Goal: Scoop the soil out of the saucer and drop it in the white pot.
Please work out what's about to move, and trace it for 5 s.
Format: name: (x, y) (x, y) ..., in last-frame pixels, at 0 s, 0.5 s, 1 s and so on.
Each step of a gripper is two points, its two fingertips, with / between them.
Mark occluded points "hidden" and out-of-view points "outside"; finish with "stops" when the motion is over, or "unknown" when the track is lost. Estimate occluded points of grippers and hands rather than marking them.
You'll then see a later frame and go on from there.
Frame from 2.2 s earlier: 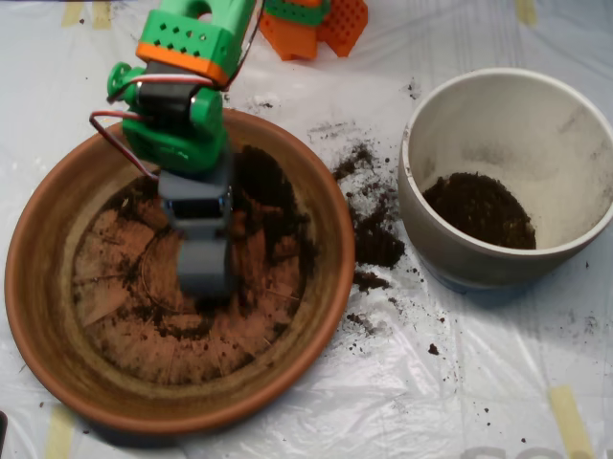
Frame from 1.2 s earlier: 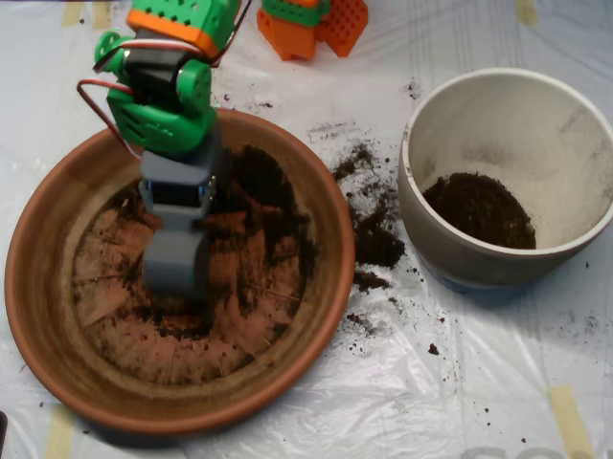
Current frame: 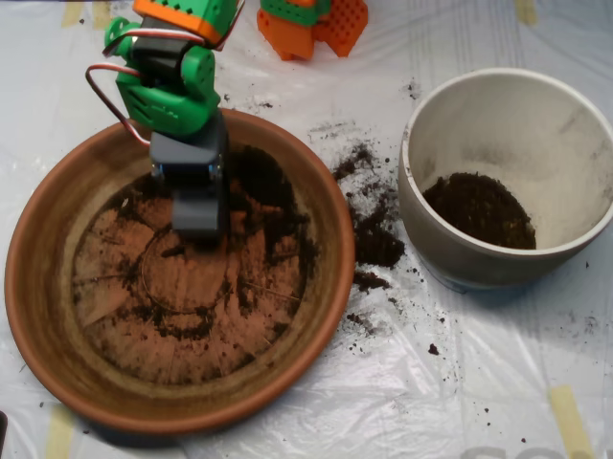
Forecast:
gripper: (206, 203)/(202, 225) (230, 199)/(230, 199) (239, 191)/(239, 191) (307, 157)/(307, 157) (468, 125)/(468, 125) (471, 127)/(551, 169) (299, 168)/(303, 248) (263, 178)/(277, 255) (253, 185)/(287, 240) (248, 194)/(285, 237) (262, 192)/(294, 217)

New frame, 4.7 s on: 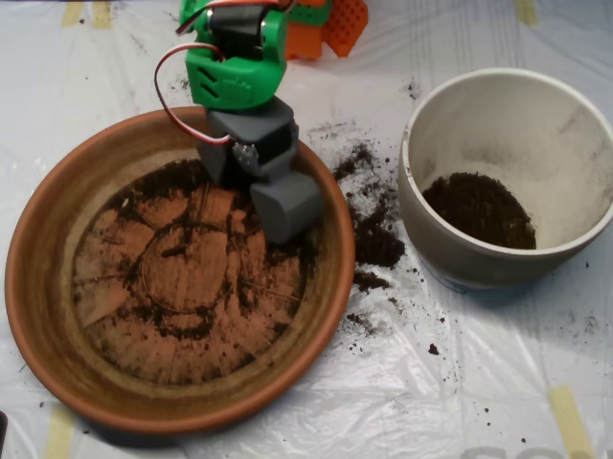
dark soil: hidden hidden hidden hidden hidden (473, 153) (477, 206) stops
gripper: (249, 196)/(288, 233) (263, 192)/(279, 205) (259, 187)/(259, 187) (279, 181)/(279, 181) (390, 123)/(390, 123) (494, 117)/(563, 140) (411, 120)/(446, 141) (322, 66)/(329, 62) (323, 72)/(328, 66) (373, 118)/(373, 118) (380, 149)/(380, 149)

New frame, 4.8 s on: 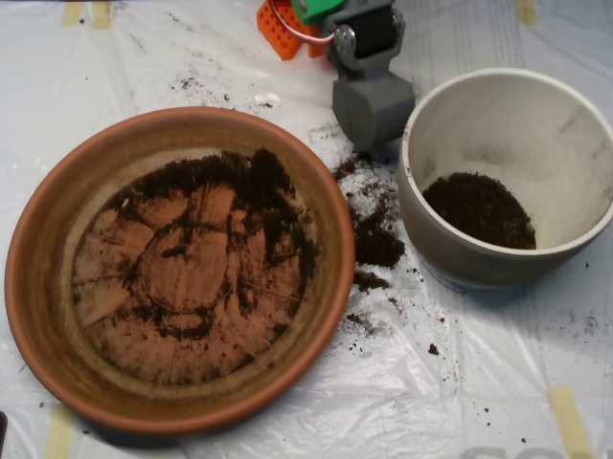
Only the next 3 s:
gripper: (386, 139)/(386, 139) (381, 154)/(381, 154) stops

